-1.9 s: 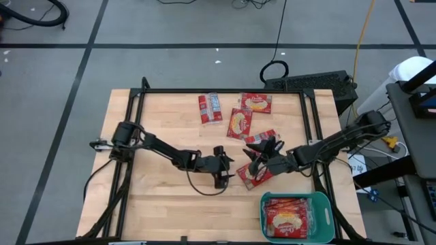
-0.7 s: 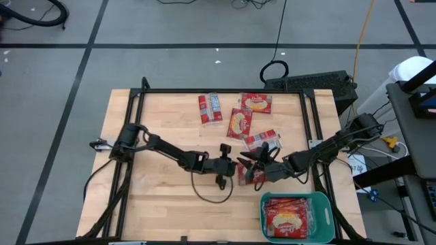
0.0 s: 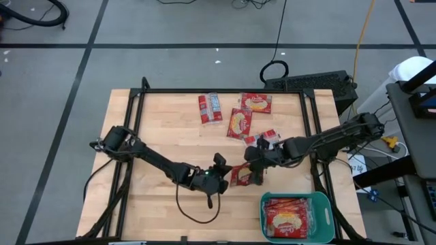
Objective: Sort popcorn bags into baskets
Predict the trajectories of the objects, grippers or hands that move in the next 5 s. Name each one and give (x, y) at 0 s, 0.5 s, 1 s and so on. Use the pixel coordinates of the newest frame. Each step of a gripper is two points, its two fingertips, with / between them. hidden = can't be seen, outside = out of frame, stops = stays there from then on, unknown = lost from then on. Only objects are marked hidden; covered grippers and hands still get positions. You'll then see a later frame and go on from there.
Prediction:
red popcorn bag: (247, 176) (243, 179) (243, 180) (246, 178) (256, 178) (268, 192) (279, 205) (284, 211) (284, 210) (286, 207) (286, 206)
robot's left gripper: (232, 167)/(232, 167) (234, 172)/(234, 172) (235, 173)/(235, 173) (235, 170)/(234, 172) (227, 160)/(228, 167) (220, 160)/(221, 165) (221, 161)/(221, 166) (221, 162)/(221, 167) (221, 162)/(221, 168) (223, 164)/(223, 169) (226, 165)/(226, 170)
robot's right gripper: (245, 166)/(246, 161) (248, 173)/(248, 162) (247, 178)/(247, 171) (249, 176)/(249, 175) (259, 173)/(259, 172) (280, 190)/(280, 190) (292, 209)/(292, 209) (290, 218)/(290, 217) (287, 213)/(288, 208) (273, 213)/(274, 207) (250, 180)/(252, 175)

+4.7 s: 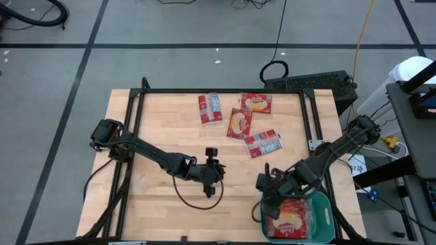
red popcorn bag: (262, 144) (262, 144) (262, 144) (262, 144) (258, 148) (250, 152) (250, 152) (251, 151) (248, 149) (243, 148) (241, 148)
robot's left gripper: (226, 166)/(225, 171) (226, 163)/(226, 168) (230, 150)/(230, 155) (231, 149)/(231, 153) (234, 152)/(234, 157) (234, 153)/(234, 160) (235, 149)/(234, 159) (234, 153)/(234, 153) (233, 151)/(233, 151) (230, 143)/(230, 143) (232, 140)/(232, 140)
robot's right gripper: (263, 204)/(264, 199) (246, 162)/(249, 157) (248, 138)/(252, 135) (250, 134)/(253, 132) (247, 141)/(250, 139) (237, 147)/(239, 145) (237, 143)/(239, 140) (239, 144)/(241, 141) (245, 152)/(247, 149) (244, 161)/(246, 157) (245, 160)/(248, 153)

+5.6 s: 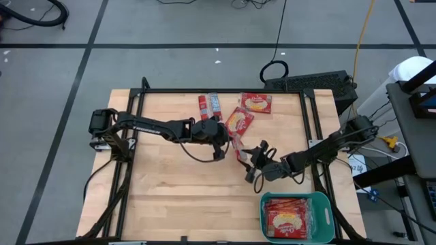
red popcorn bag: (239, 148) (240, 150) (244, 154) (248, 158) (245, 156) (243, 154) (235, 149) (219, 142) (217, 141) (226, 145) (230, 146)
robot's left gripper: (233, 139)/(233, 139) (233, 142)/(233, 142) (229, 142)/(229, 148) (242, 139)/(241, 151) (239, 145)/(237, 156) (238, 142)/(237, 153) (237, 148)/(237, 149) (211, 139)/(211, 139) (202, 139)/(202, 139) (216, 143)/(216, 143) (219, 141)/(219, 141)
robot's right gripper: (237, 159)/(241, 150) (241, 150)/(241, 149) (244, 154)/(245, 153) (248, 154)/(249, 154) (246, 153)/(246, 153) (243, 154)/(243, 153) (243, 151)/(243, 149) (241, 147)/(244, 140) (237, 141)/(240, 134) (234, 143)/(237, 135) (241, 151)/(243, 143)

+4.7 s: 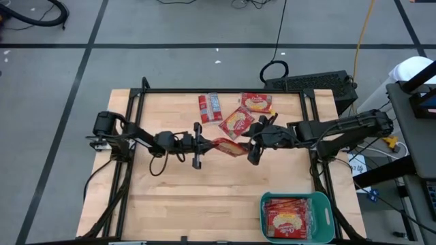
red popcorn bag: (230, 147) (230, 145) (230, 144) (241, 157) (264, 188) (281, 208) (285, 212) stops
robot's left gripper: (219, 144)/(219, 144) (219, 141)/(219, 141) (221, 143)/(221, 144) (222, 149)/(221, 157) (222, 155)/(221, 163) stops
robot's right gripper: (238, 145)/(240, 137) (240, 150)/(242, 143) (235, 147)/(236, 145) (248, 159)/(249, 159) (276, 198)/(276, 197) (297, 215)/(297, 215) (299, 220)/(300, 217) (298, 217)/(300, 211) (297, 210)/(299, 205) (287, 213)/(287, 213) (286, 219)/(286, 219)

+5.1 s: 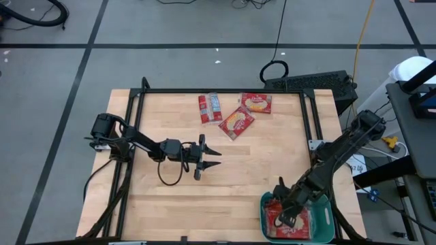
red popcorn bag: (237, 122) (237, 122) (237, 122) (237, 122) (237, 122) (237, 123) (238, 123) (238, 126) (240, 134) (239, 145) (239, 155)
robot's left gripper: (222, 156)/(221, 163) (222, 156)/(221, 163) (222, 154)/(221, 162) (223, 145)/(224, 152) (219, 125)/(222, 131) (218, 119)/(223, 126) (222, 122)/(227, 129) (225, 129)/(225, 130) (227, 128)/(227, 128) (229, 136)/(229, 136) (232, 147)/(232, 147)
robot's right gripper: (285, 217)/(285, 217) (283, 216)/(283, 216) (280, 212)/(280, 212) (257, 176)/(257, 176) (251, 146)/(251, 146) (250, 147)/(250, 147) (248, 150)/(248, 150) (248, 150)/(248, 150) (242, 146)/(242, 146) (243, 146)/(244, 144) (244, 151)/(247, 143)

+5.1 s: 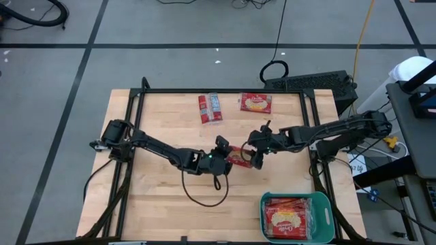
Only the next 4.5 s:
red popcorn bag: (240, 157) (239, 158) (241, 163) (240, 175) (265, 193) (282, 207) (284, 211) (285, 214) stops
robot's left gripper: (232, 147)/(232, 147) (234, 149)/(234, 149) (233, 146)/(233, 150) (209, 136)/(211, 144) (197, 140)/(199, 146) (202, 143)/(203, 149) stops
robot's right gripper: (244, 152)/(247, 145) (245, 156)/(245, 154) (245, 162)/(245, 162) (248, 173)/(248, 173) (274, 193)/(274, 192) (293, 207)/(293, 207) (292, 211)/(292, 210) (293, 215)/(292, 214) (291, 215)/(293, 208) (285, 223)/(286, 222)

